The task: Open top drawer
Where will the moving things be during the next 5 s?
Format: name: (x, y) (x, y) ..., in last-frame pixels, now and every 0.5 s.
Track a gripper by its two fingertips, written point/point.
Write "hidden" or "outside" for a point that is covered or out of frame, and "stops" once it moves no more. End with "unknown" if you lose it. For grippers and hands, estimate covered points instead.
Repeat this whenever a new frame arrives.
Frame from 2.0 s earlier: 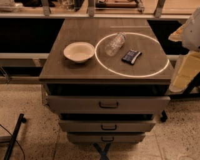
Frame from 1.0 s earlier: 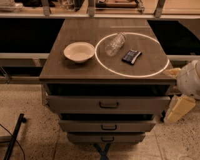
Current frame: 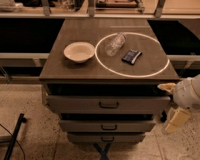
robot gripper with yellow fingers: (158, 86)/(164, 133) (151, 92)/(155, 138) (144, 94)/(147, 140) (136, 95)/(137, 139) (133, 94)/(133, 136) (131, 92)/(130, 133) (129, 90)/(128, 129) (128, 90)/(127, 128) (128, 90)/(127, 128) (128, 91)/(127, 128) (130, 92)/(130, 130)

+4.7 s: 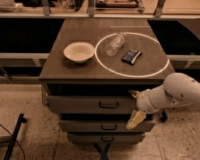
grey top drawer with black handle: (108, 99) (108, 100) (108, 102) (108, 104) (108, 104) (108, 105) (108, 105) (108, 105) (108, 106) (108, 108) (109, 109)
robot gripper with yellow fingers: (128, 91)/(127, 128) (130, 93)/(131, 131) (132, 95)/(134, 135) (135, 100)/(140, 140) (135, 99)/(140, 139) (132, 95)/(137, 135) (130, 92)/(133, 131) (130, 95)/(133, 134) (132, 99)/(136, 138) (135, 102)/(140, 142) (139, 105)/(146, 146)

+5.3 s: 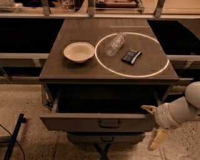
robot gripper with yellow fingers: (141, 107)/(150, 149) (142, 108)/(152, 151) (141, 103)/(150, 146) (138, 100)/(145, 136) (137, 103)/(140, 121) (136, 106)/(136, 110) (136, 107)/(137, 109) (134, 109)/(135, 111) (131, 109)/(132, 111) (132, 111)/(133, 114) (134, 112)/(135, 115)

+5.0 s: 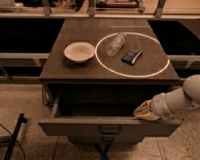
grey top drawer with black handle: (109, 112) (109, 115) (109, 116) (109, 116) (109, 117) (109, 118) (109, 118) stops
robot gripper with yellow fingers: (134, 112)/(135, 115) (141, 118)/(142, 121) (142, 119)/(143, 122) (135, 117)/(136, 120) (135, 121)/(136, 123) (137, 123)/(138, 126) (139, 124)/(140, 127) (131, 121)/(132, 123) (131, 123)/(131, 126) (131, 124)/(132, 127) (133, 126)/(134, 128)

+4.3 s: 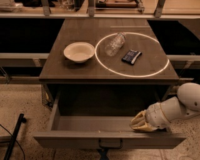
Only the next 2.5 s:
robot gripper with yellow fingers: (130, 124)/(131, 127) (132, 125)/(133, 128) (134, 126)/(135, 129) (135, 126)/(136, 128) (137, 117)/(138, 120) (146, 110)/(146, 112)

